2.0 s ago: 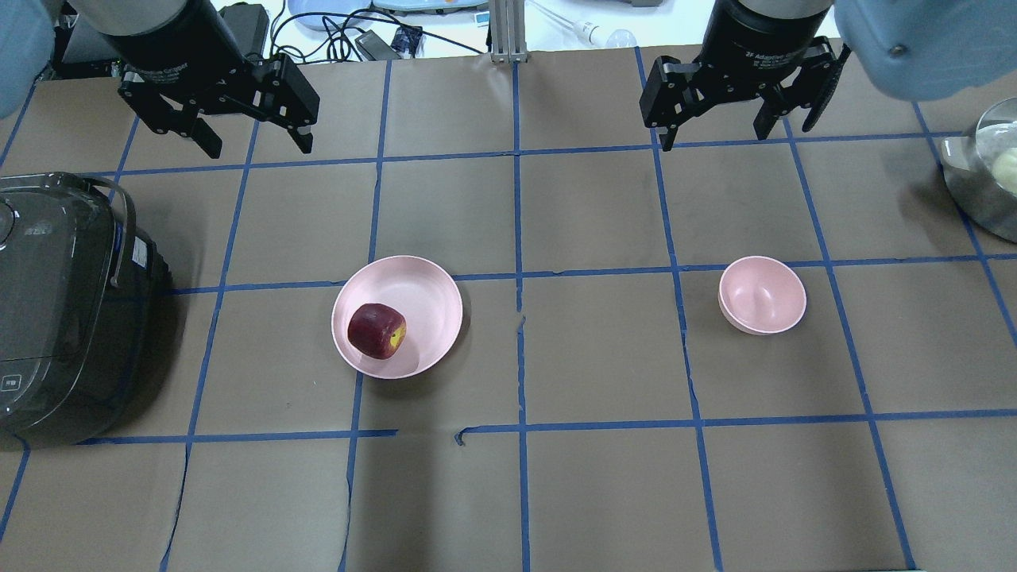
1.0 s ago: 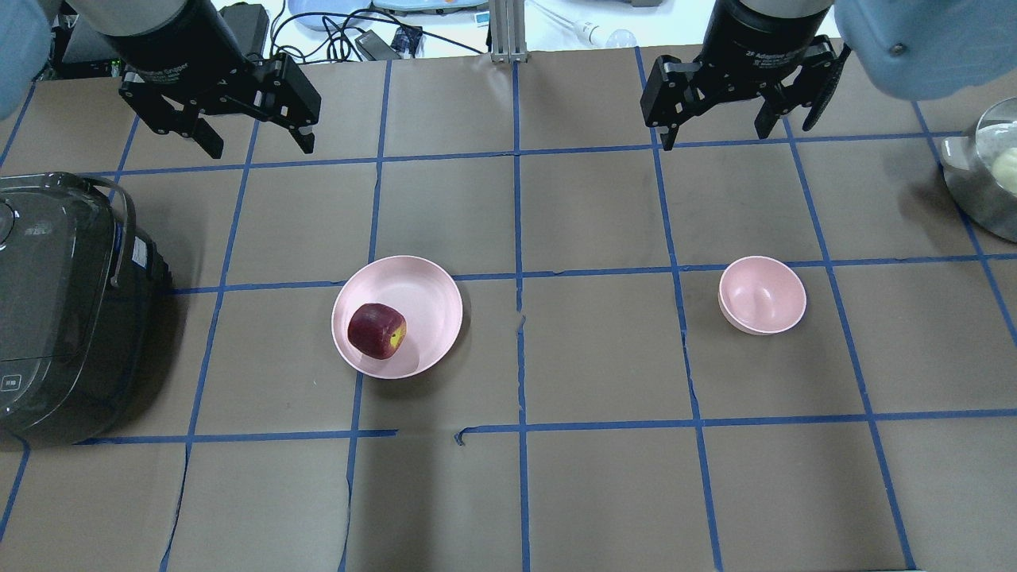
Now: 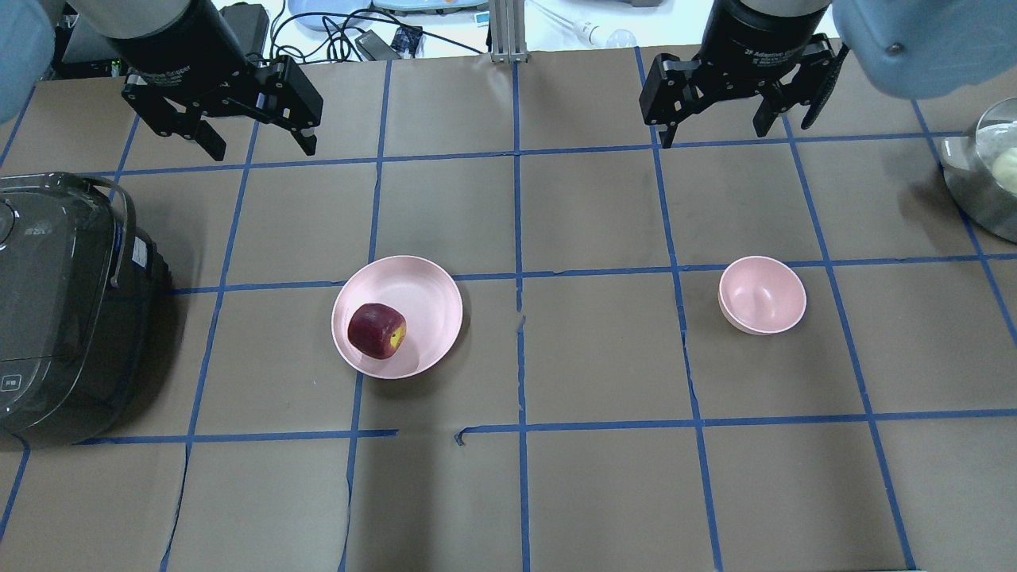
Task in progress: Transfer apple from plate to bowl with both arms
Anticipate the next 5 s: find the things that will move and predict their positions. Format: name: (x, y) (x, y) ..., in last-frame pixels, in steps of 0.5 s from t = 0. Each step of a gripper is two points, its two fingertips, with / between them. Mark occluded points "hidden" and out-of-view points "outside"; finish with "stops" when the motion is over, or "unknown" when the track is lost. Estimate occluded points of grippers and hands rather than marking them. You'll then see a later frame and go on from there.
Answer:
red apple: (377, 331) (377, 331) (377, 331) (377, 331) (377, 331) (377, 331) (377, 331) (377, 331) (379, 332) (380, 328) (380, 302)
small pink bowl: (761, 296) (761, 296) (761, 296) (761, 296) (761, 296) (761, 296) (761, 296) (739, 289) (703, 280) (650, 284) (608, 307)
robot's left gripper: (226, 155)/(310, 149) (227, 156)/(311, 151) (234, 164)/(316, 158) (260, 186)/(338, 181) (328, 249)/(394, 249) (345, 302)/(406, 306) (351, 315)/(409, 318) (356, 319)/(412, 323) (357, 331)/(412, 335) (364, 323)/(405, 328) (361, 297)/(404, 301)
robot's right gripper: (667, 140)/(754, 132) (666, 142)/(753, 133) (669, 144)/(755, 136) (690, 147)/(776, 140) (766, 206)/(842, 203) (781, 272)/(844, 269) (774, 307)/(814, 304) (788, 309)/(795, 308) (777, 283)/(780, 283) (682, 293)/(685, 293) (638, 316)/(642, 317)

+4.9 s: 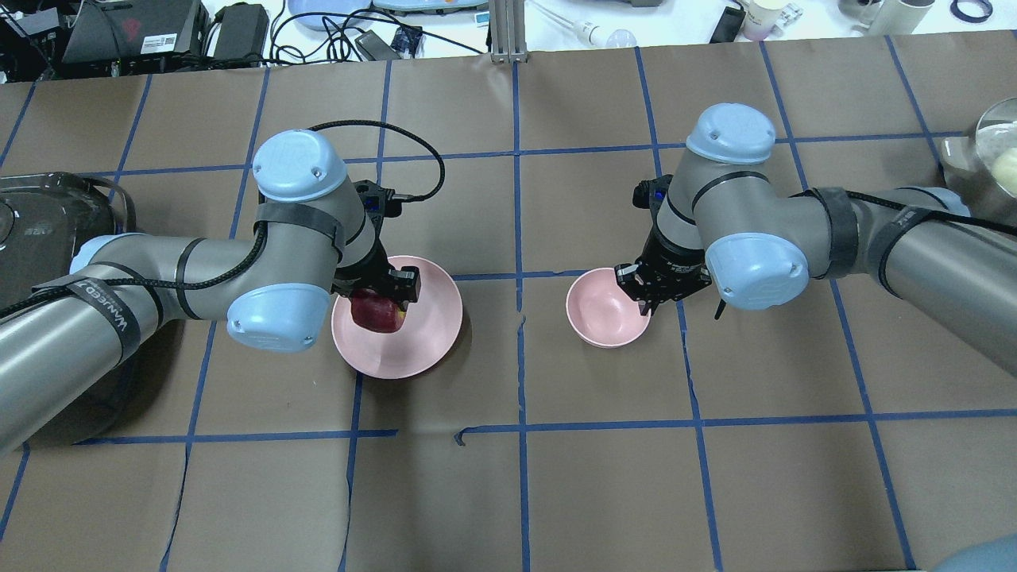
red apple: (378, 307) (393, 278) (420, 254) (489, 251) (567, 267) (593, 285) (597, 300) stops
robot's left gripper: (361, 302)/(404, 306) (375, 269)/(418, 269) (400, 246)/(443, 241) (468, 249)/(510, 236) (551, 269)/(594, 251) (582, 291)/(623, 272) (582, 302)/(622, 285) (570, 286)/(628, 266) (519, 260)/(579, 248) (396, 229)/(460, 225) (263, 185)/(339, 181)
robot's right gripper: (640, 315)/(643, 315) (634, 296)/(662, 296) (648, 222)/(717, 220) (677, 157)/(761, 153) (680, 146)/(766, 141) stops

